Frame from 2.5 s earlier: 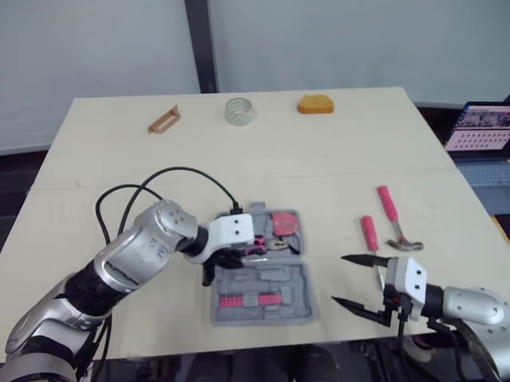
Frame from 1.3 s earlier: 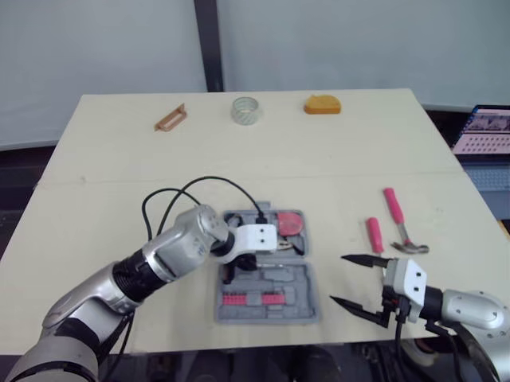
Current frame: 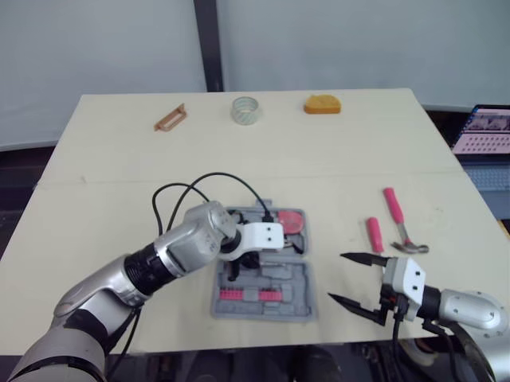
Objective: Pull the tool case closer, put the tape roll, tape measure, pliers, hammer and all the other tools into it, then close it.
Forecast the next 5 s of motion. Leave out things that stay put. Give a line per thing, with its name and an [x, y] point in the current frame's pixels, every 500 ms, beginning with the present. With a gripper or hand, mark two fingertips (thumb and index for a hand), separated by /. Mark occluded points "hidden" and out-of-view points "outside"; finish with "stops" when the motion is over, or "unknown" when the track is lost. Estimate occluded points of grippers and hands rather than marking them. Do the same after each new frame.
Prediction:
clear tester screwdriver: [260, 264] [260, 264] [259, 263] [254, 256] [254, 256] [254, 256] [254, 257] [252, 258] [251, 259] stops
left gripper: [259, 260]/[258, 267] [259, 260]/[258, 267] [258, 257]/[258, 269] [257, 245]/[259, 270] [258, 248]/[258, 257] [259, 251]/[258, 254] [259, 252]/[258, 255] [257, 254]/[257, 257] [257, 256]/[256, 259] [257, 258]/[256, 261] [248, 247]/[247, 251]

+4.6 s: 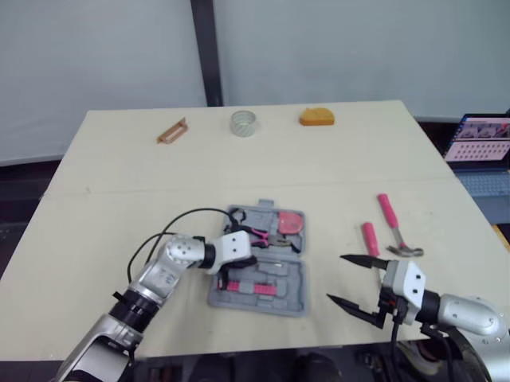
pink-handled hammer: [395, 228] [391, 223] [394, 223] [393, 222] [393, 221] [394, 220] [394, 219] [394, 219] [394, 218] [397, 218] [402, 219]
left gripper: [257, 259]/[257, 262] [245, 244]/[245, 248] [174, 255]/[192, 283] [146, 272]/[169, 299] [174, 267]/[189, 305] [197, 262]/[206, 308] [200, 256]/[209, 300] [202, 249]/[213, 292] stops
right gripper: [339, 256]/[326, 294] [339, 253]/[324, 290] [332, 255]/[319, 292] [331, 263]/[318, 300] [342, 261]/[325, 294] [353, 256]/[334, 286] [368, 244]/[355, 268] [382, 231]/[376, 250] [392, 226]/[388, 240] [395, 230]/[391, 240] [403, 232]/[400, 240]

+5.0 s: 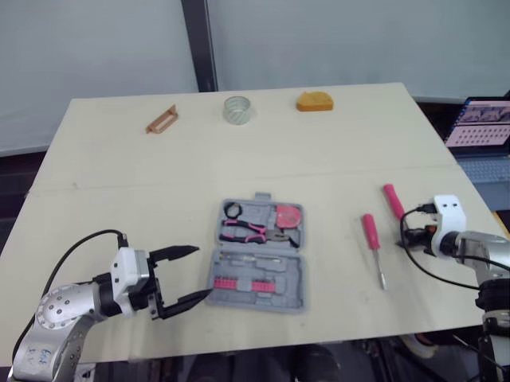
clear tester screwdriver: [249, 258] [249, 258] [249, 258] [246, 258] [242, 258] [240, 259] stops
pink-handled hammer: [402, 219] [402, 218] [376, 224] [319, 249] [276, 268] [257, 273] [251, 275] [248, 274] stops
pink-handled screwdriver: [374, 245] [374, 245] [374, 244] [370, 242] [366, 241] [363, 240] stops
left gripper: [200, 248]/[213, 289] [196, 245]/[208, 286] [180, 244]/[188, 285] [171, 256]/[176, 299] [163, 262]/[169, 305] [158, 264]/[163, 307] [156, 267]/[161, 309] [154, 270]/[160, 312] [151, 271]/[158, 314] [153, 269]/[159, 311] [156, 264]/[164, 305]
right gripper: [403, 232]/[400, 240] [403, 232]/[400, 240] [391, 231]/[388, 237] [338, 251]/[336, 258] [298, 266]/[297, 274] [280, 271]/[279, 278] [272, 273]/[271, 280] [267, 272]/[267, 280] [264, 266]/[263, 280] [260, 259]/[260, 279] [249, 258]/[248, 264]

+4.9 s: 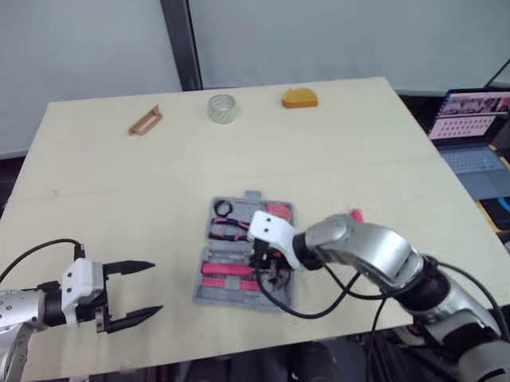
pink-handled screwdriver: [363, 240] [361, 240] [362, 240] [362, 240] [361, 240] [358, 241] [355, 243] [352, 245] [352, 244] [353, 243] [355, 241]
left gripper: [155, 264]/[163, 306] [159, 262]/[168, 303] [159, 262]/[168, 304] [159, 265]/[167, 307] [159, 265]/[167, 307] [158, 264]/[166, 305] [155, 264]/[162, 304] [151, 263]/[159, 304] [154, 262]/[162, 303] [159, 261]/[168, 301] [165, 259]/[175, 299]
right gripper: [250, 258]/[249, 264] [242, 260]/[242, 263] [239, 262]/[239, 265] [240, 265]/[240, 268] [240, 265]/[240, 269] [239, 266]/[239, 270] [237, 269]/[237, 272] [235, 271]/[235, 275] [238, 269]/[238, 272] [249, 262]/[249, 266] [259, 255]/[259, 259]

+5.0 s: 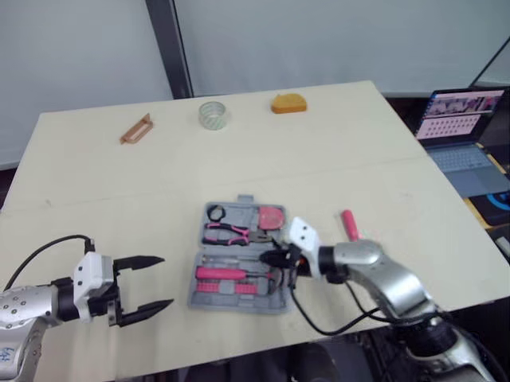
pink-handled screwdriver: [355, 241] [360, 242] [364, 243] [365, 243] [365, 243] [365, 243] [365, 243] [365, 242] [357, 244] [316, 254] [271, 268]
left gripper: [165, 259]/[175, 299] [161, 273]/[170, 314] [165, 271]/[175, 313] [194, 266]/[197, 313] [205, 260]/[207, 306] [205, 260]/[208, 306] [202, 262]/[206, 307] [200, 262]/[205, 306] [197, 260]/[203, 303] [184, 257]/[187, 300] [173, 267]/[176, 312]
right gripper: [259, 255]/[259, 259] [313, 286]/[306, 320] [329, 294]/[321, 332] [347, 275]/[327, 304] [379, 248]/[349, 260] [378, 240]/[352, 246] [374, 241]/[349, 244] [370, 242]/[353, 245] [358, 243]/[352, 249] [318, 251]/[314, 258] [274, 266]/[272, 272]

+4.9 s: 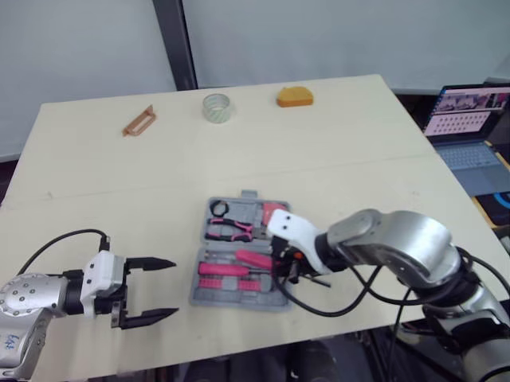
pink-handled screwdriver: [277, 266] [248, 277] [234, 288] [232, 296] [231, 295] stops
left gripper: [176, 264]/[179, 309] [162, 276]/[163, 324] [147, 282]/[149, 331] [137, 283]/[140, 332] [136, 285]/[138, 334] [137, 282]/[139, 330] [144, 275]/[147, 322] stops
right gripper: [280, 263]/[278, 270] [250, 274]/[249, 281] [235, 285]/[234, 293] [232, 292]/[230, 300] [233, 287]/[227, 305] [232, 280]/[224, 304] [226, 282]/[224, 289] [221, 281]/[221, 285] stops
human hand: outside outside outside [479, 301]/[479, 315] [481, 302]/[480, 313] [489, 301]/[486, 311] [492, 300]/[486, 309] outside outside outside outside

